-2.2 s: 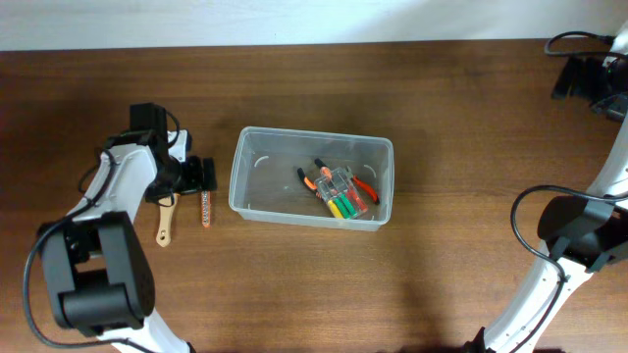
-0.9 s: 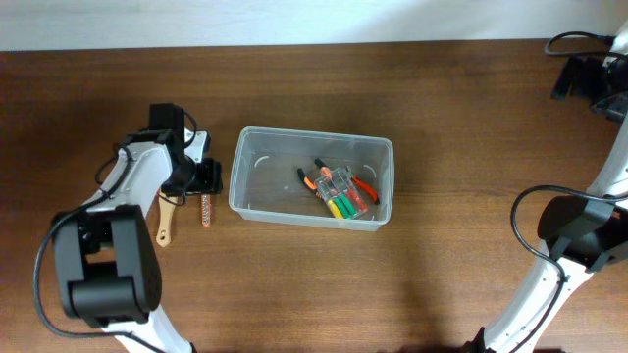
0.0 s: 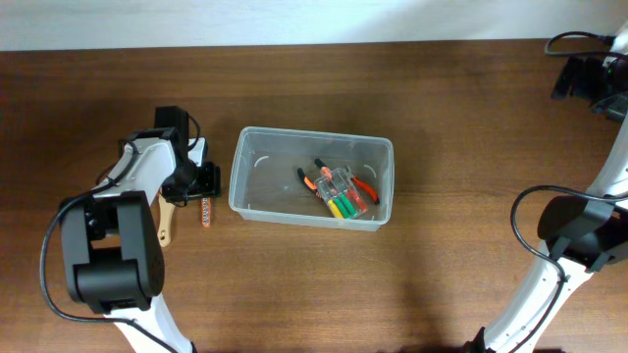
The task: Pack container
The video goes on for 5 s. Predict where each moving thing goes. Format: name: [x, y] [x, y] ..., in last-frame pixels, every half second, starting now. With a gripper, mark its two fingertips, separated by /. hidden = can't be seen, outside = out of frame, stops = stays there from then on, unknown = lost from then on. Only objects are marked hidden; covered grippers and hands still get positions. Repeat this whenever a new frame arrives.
orange socket rail: [206, 199] [206, 199] [206, 199] [206, 199] [206, 199] [203, 180] [194, 134] [209, 111] [262, 131] [285, 157] [285, 174]
robot's left gripper: [192, 198]/[220, 194] [200, 194]/[228, 193] [203, 194]/[226, 193] [203, 194]/[222, 193] [197, 195]/[215, 193] [204, 194]/[208, 194] [193, 153]/[198, 153] [233, 99]/[238, 101] [289, 130]/[292, 133] [293, 149]/[295, 153] [296, 174]/[298, 178]

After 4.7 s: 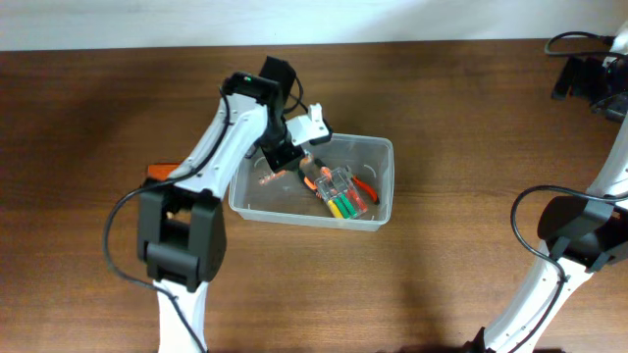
orange socket rail: [286, 170] [285, 177] [285, 183] stops
robot's left gripper: [295, 163]/[297, 166] [294, 175]/[299, 185] [287, 154]/[297, 168] [219, 111]/[239, 118] [170, 129]/[191, 132] [128, 95]/[154, 98] [140, 124]/[162, 127] [142, 197]/[164, 197] [149, 208]/[170, 207] [158, 216]/[177, 213] [168, 211]/[171, 210]

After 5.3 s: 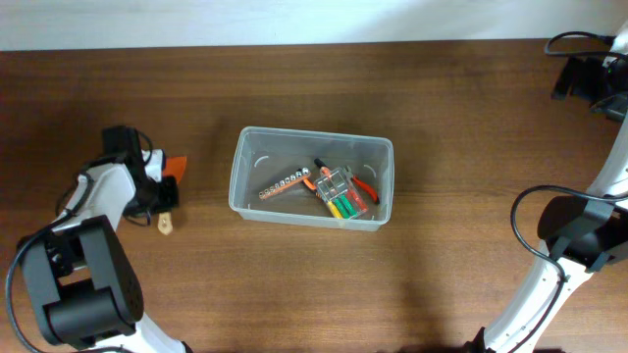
orange scraper with wooden handle: [165, 193] [159, 96] [287, 117] [297, 140] [306, 162] [316, 185] [303, 193] [290, 201] stops
robot's left gripper: [165, 204]/[169, 203] [156, 113]/[161, 113] [264, 130]/[268, 134] [281, 154]/[284, 158] [298, 181]/[300, 185] [298, 182]/[306, 204] [304, 137]/[315, 162] [170, 79]/[203, 84] [119, 86]/[167, 81] [101, 85]/[155, 81] [101, 86]/[154, 81]

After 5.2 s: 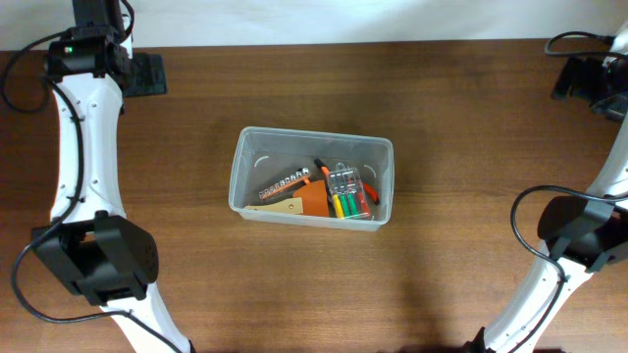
robot's right gripper: [554, 96]/[605, 115] [552, 86]/[606, 104] [554, 32]/outside [510, 95]/[582, 98] [475, 179]/[535, 181] [458, 204]/[513, 204] [452, 213]/[505, 212] [446, 216]/[498, 213] stops

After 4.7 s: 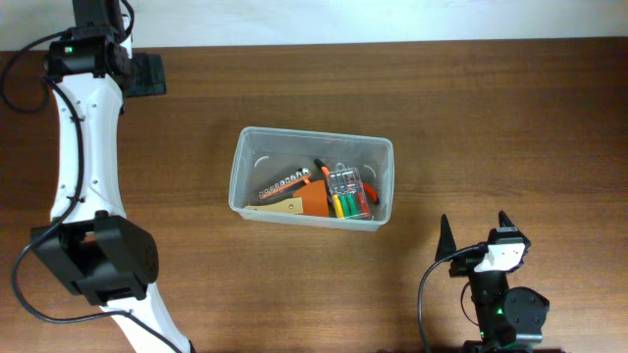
robot's left gripper: [100, 86]/[154, 81] [81, 70]/[142, 63] [32, 55]/[111, 46] [100, 148]/[164, 143] [143, 206]/[200, 206] [156, 219]/[210, 221] [157, 222]/[211, 223] [154, 226]/[207, 225] [149, 228]/[202, 224] stops

